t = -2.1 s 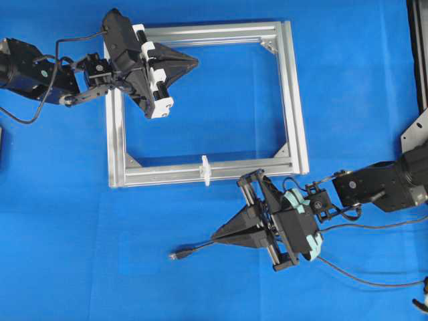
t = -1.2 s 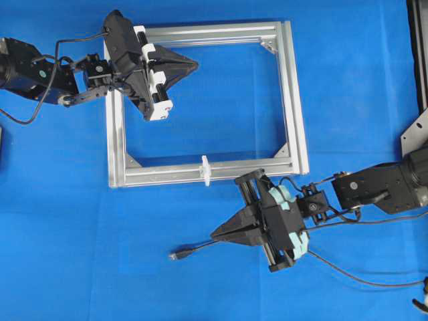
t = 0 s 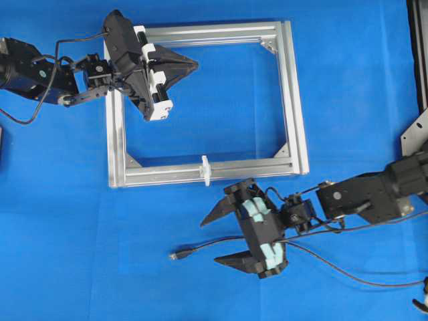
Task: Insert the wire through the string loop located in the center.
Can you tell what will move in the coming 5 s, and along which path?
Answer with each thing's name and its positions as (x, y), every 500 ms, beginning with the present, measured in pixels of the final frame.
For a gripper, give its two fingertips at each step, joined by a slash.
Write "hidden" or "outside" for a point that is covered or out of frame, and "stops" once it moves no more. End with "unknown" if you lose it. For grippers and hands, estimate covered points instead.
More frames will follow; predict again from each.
black wire with USB plug: (301, 249) (301, 249) (300, 247) (300, 243) (299, 242) (299, 241) (301, 239) (301, 239) (304, 238) (314, 233) (329, 221)
robot's right gripper: (215, 266)/(202, 225) (211, 265)/(201, 225) (210, 260)/(201, 226) (206, 244)/(205, 243) (206, 244)/(205, 243) (206, 244)/(206, 243) (210, 242)/(210, 241) (210, 242)/(210, 241) (210, 243)/(210, 242) (230, 235)/(230, 234) (264, 223)/(264, 221)

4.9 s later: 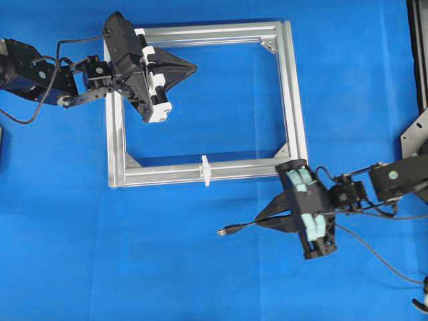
black wire with USB plug: (328, 222) (334, 218) (330, 187) (330, 183) (330, 183) (330, 183) (330, 183) (323, 184) (307, 188) (296, 189) (296, 189)
robot's left gripper: (192, 72)/(192, 74) (191, 72)/(192, 75) (192, 74)/(193, 76) (192, 75)/(193, 78) (192, 75)/(193, 78) (192, 75)/(193, 78) (192, 75)/(193, 78) (192, 75)/(193, 78) (192, 75)/(193, 78) (193, 77)/(194, 80) (191, 92)/(191, 94)
robot's right gripper: (258, 225)/(258, 224) (266, 217)/(266, 216) (258, 175)/(258, 174) (258, 169)/(258, 168) (258, 170)/(258, 168) (258, 170)/(258, 168) (258, 170)/(258, 169) (250, 171)/(250, 170) (224, 172)/(224, 171) (212, 172)/(212, 171) (212, 172)/(212, 171)

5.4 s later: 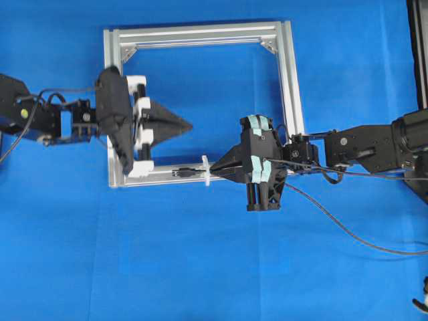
robot's left gripper: (185, 131)/(185, 134) (180, 170)/(180, 173) (179, 166)/(178, 178) (180, 148)/(176, 194) (180, 147)/(176, 193) (184, 154)/(181, 197) (185, 157)/(182, 194) (184, 172)/(184, 178) stops
robot's right gripper: (212, 172)/(212, 171) (212, 172)/(212, 171) (212, 172)/(212, 171) (212, 172)/(212, 171) (212, 172)/(212, 171) (212, 173)/(212, 171) (212, 172)/(212, 171) (212, 172)/(212, 171) (212, 172)/(212, 171) (213, 188)/(213, 156) (213, 194)/(214, 151)

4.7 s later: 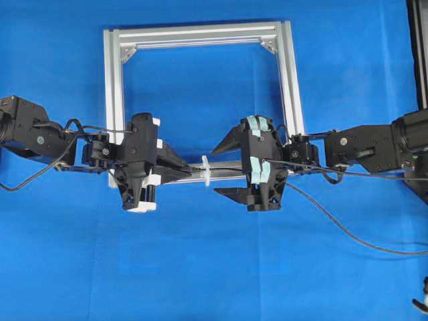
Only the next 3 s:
black wire with USB plug: (296, 189) (287, 193) (261, 213) (256, 212) (253, 212) stops
robot's left gripper: (184, 171)/(183, 177) (167, 169)/(166, 175) (114, 163)/(113, 169) (86, 163)/(85, 170) (89, 164)/(88, 171) (92, 147)/(86, 189) (92, 146)/(86, 189)

